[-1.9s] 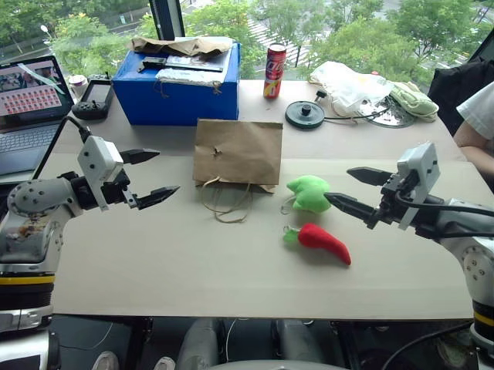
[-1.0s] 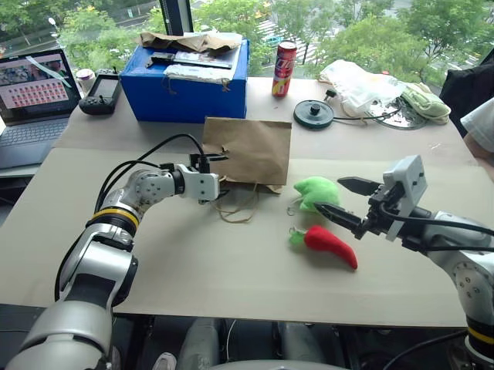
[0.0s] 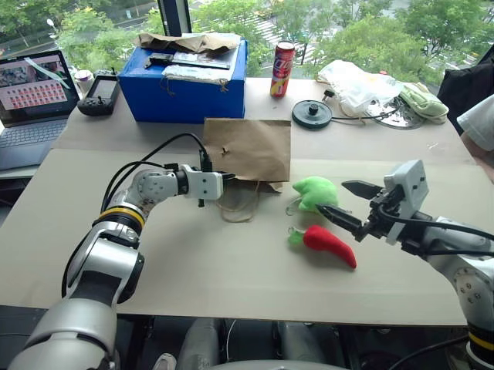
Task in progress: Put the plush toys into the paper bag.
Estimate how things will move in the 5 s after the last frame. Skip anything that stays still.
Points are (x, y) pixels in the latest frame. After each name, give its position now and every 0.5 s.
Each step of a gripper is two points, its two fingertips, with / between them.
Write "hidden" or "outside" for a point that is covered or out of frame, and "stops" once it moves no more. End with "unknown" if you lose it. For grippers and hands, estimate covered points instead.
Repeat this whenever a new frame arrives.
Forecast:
brown paper bag: (247, 153) (249, 158) (250, 163) (252, 166) (246, 164) (240, 161) (236, 155) (236, 156) (236, 157) (237, 156) (242, 157)
green plush toy: (316, 195) (315, 194) (314, 194) (313, 193) (313, 193) (313, 193) (312, 193) (318, 192) (318, 191) (276, 192) (262, 187)
left gripper: (235, 175)/(234, 177) (238, 171)/(236, 174) (240, 167)/(238, 171) (243, 163)/(242, 166) (235, 156)/(233, 161) (226, 150)/(225, 155) (226, 150)/(224, 155) (226, 151)/(225, 156) (229, 151)/(227, 156) (230, 152)/(229, 156) (235, 150)/(233, 155)
right gripper: (341, 183)/(316, 206) (314, 187)/(297, 203) (286, 191)/(278, 200) (262, 190)/(261, 194) (262, 194)/(261, 198) (262, 197)/(261, 201) (300, 182)/(288, 193) (316, 188)/(300, 202) (316, 190)/(304, 199) (278, 194)/(267, 201) (264, 187)/(252, 193)

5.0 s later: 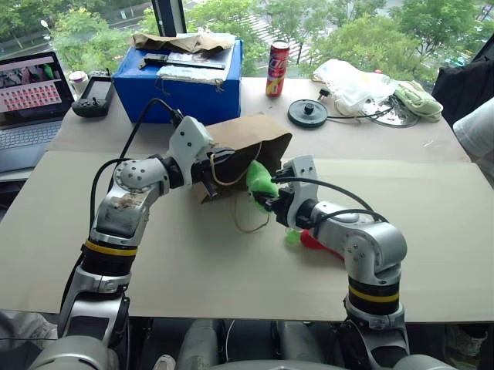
green plush toy: (262, 187) (267, 185) (270, 172) (269, 166) (262, 173) (252, 174) (247, 175) (244, 175) (244, 175) (242, 175) (239, 174)
red chili plush toy: (320, 242) (320, 242) (320, 242) (320, 242) (320, 242) (320, 242) (320, 242) (314, 235) (288, 202) (271, 182) (277, 184)
left gripper: (235, 150)/(233, 155) (235, 150)/(233, 155) (245, 158)/(243, 162) (251, 162)/(249, 166) (245, 163)/(243, 166) (242, 162)/(240, 166) stops
right gripper: (264, 187)/(252, 193) (269, 186)/(257, 192) (274, 168)/(261, 175) (276, 157)/(261, 164) (276, 156)/(254, 172) (302, 178)/(279, 199) (326, 218)/(309, 239) (333, 241)/(321, 255) (302, 215)/(295, 223) (283, 197)/(277, 203) (287, 197)/(282, 203)

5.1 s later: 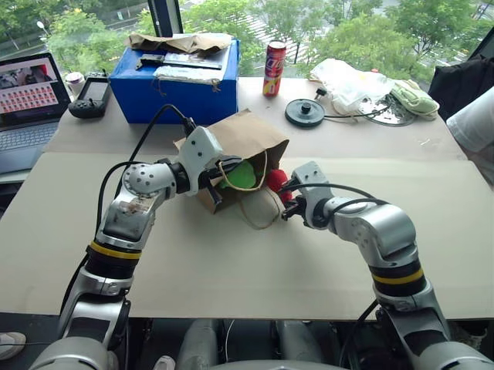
brown paper bag: (235, 160) (233, 165) (225, 168) (225, 168) (225, 167) (225, 167) (227, 165) (245, 159) (262, 168) (265, 171) (266, 171)
green plush toy: (239, 174) (247, 177) (243, 179) (242, 180) (242, 180) (242, 180) (245, 177) (245, 164) (259, 171) (260, 176) (261, 177)
red chili plush toy: (279, 184) (261, 160) (253, 160) (255, 164) (255, 164) (255, 164) (257, 162) (269, 150) (280, 158) (287, 162) (289, 163)
left gripper: (243, 158)/(242, 162) (255, 163)/(255, 168) (253, 167)/(252, 172) (250, 168)/(249, 172) (249, 167)/(248, 171) (248, 166)/(247, 170) (250, 164)/(249, 168) (265, 114)/(265, 119) (271, 139)/(271, 144) (254, 140)/(257, 149) (238, 131)/(254, 157)
right gripper: (288, 197)/(283, 203) (262, 160)/(256, 168) (256, 148)/(254, 171) (273, 167)/(259, 189) (260, 195)/(246, 215) (254, 204)/(252, 209) (259, 202)/(257, 206) (287, 153)/(285, 157) (276, 155)/(273, 159) (277, 159)/(270, 166) (284, 140)/(257, 164)

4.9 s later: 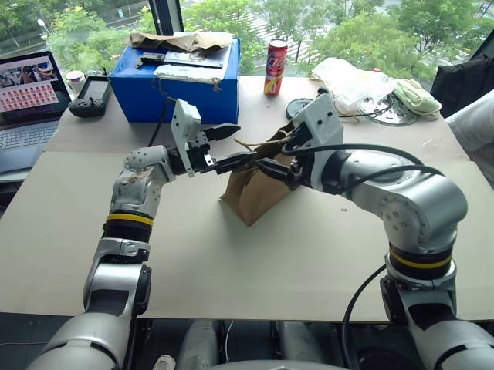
brown paper bag: (266, 171) (268, 171) (269, 171) (269, 170) (269, 166) (270, 164) (272, 165) (272, 162) (271, 161) (253, 156) (250, 185)
green plush toy: (261, 177) (262, 177) (262, 177) (262, 175) (260, 170) (260, 168) (262, 170) (260, 168) (258, 167) (239, 164) (233, 191)
red chili plush toy: (289, 163) (291, 163) (291, 163) (291, 163) (291, 160) (290, 159) (291, 159) (288, 157) (285, 157) (273, 156) (275, 190)
left gripper: (241, 127)/(257, 154) (225, 145)/(243, 166) (220, 155)/(237, 174) (219, 163)/(236, 182) (226, 176)/(243, 197) (239, 170)/(255, 186) (248, 175)/(251, 179) (246, 173)/(248, 177) (244, 172)/(246, 176) (224, 165)/(226, 168) (211, 184)/(213, 187)
right gripper: (283, 140)/(255, 163) (290, 142)/(266, 170) (278, 179)/(266, 193) (266, 199)/(264, 203) (254, 175)/(251, 180) (254, 174)/(252, 179) (259, 175)/(256, 180) (263, 178)/(261, 182) (276, 148)/(274, 152) (311, 161)/(309, 164) (340, 148)/(338, 152)

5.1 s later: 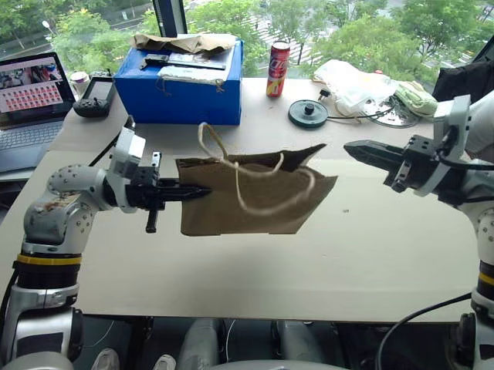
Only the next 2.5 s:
brown paper bag: (251, 193) (261, 211) (262, 230) (263, 226) (264, 223) (265, 221)
green plush toy: (233, 197) (244, 213) (252, 227) (253, 224) (255, 221) (255, 219)
red chili plush toy: (276, 199) (286, 219) (287, 235) (289, 233) (291, 231) (293, 230)
left gripper: (209, 189)/(211, 192) (220, 200)/(222, 203) (226, 223)/(228, 226) (211, 201)/(212, 216) (196, 179)/(197, 207) (182, 164)/(183, 197)
right gripper: (345, 144)/(343, 147) (348, 191)/(347, 194) (344, 198)/(343, 200) (342, 199)/(341, 201) stops

